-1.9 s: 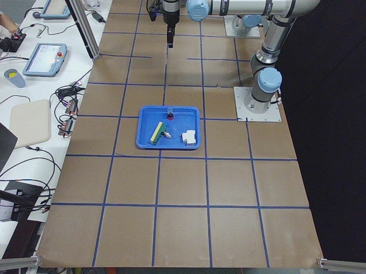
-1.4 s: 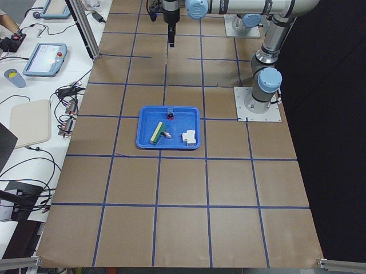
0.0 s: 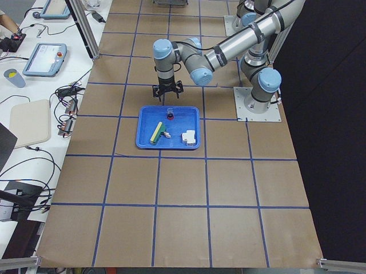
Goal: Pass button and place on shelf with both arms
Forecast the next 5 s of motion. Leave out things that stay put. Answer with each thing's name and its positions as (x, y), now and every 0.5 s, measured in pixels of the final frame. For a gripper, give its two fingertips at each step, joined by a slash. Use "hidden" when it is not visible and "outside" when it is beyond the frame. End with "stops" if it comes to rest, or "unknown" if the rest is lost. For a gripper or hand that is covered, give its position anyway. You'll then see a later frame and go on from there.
red-capped push button: (170, 114) (170, 114) (170, 114) (170, 114) (168, 101) (165, 83) (162, 65) hidden hidden hidden hidden
robot's left gripper: (162, 100)/(178, 97) (160, 108)/(176, 107) (162, 110)/(177, 110) (166, 112)/(181, 111) (170, 112)/(175, 112) (164, 96)/(170, 96) (160, 58)/(166, 58) (164, 23)/(169, 23) (168, 6)/(173, 6) outside outside

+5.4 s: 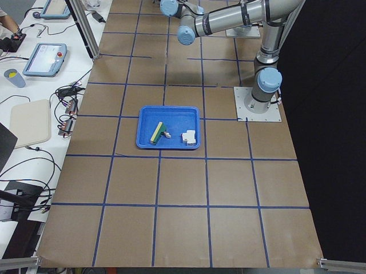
robot's left gripper: outside outside outside outside outside outside outside outside outside (160, 21)/(172, 13) (161, 37)/(171, 28)

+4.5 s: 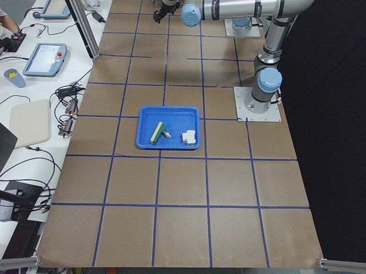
robot's left gripper: (160, 21)/(172, 13) (160, 36)/(171, 27) (166, 44)/(174, 34) (170, 49)/(177, 38) (172, 52)/(177, 41) stops

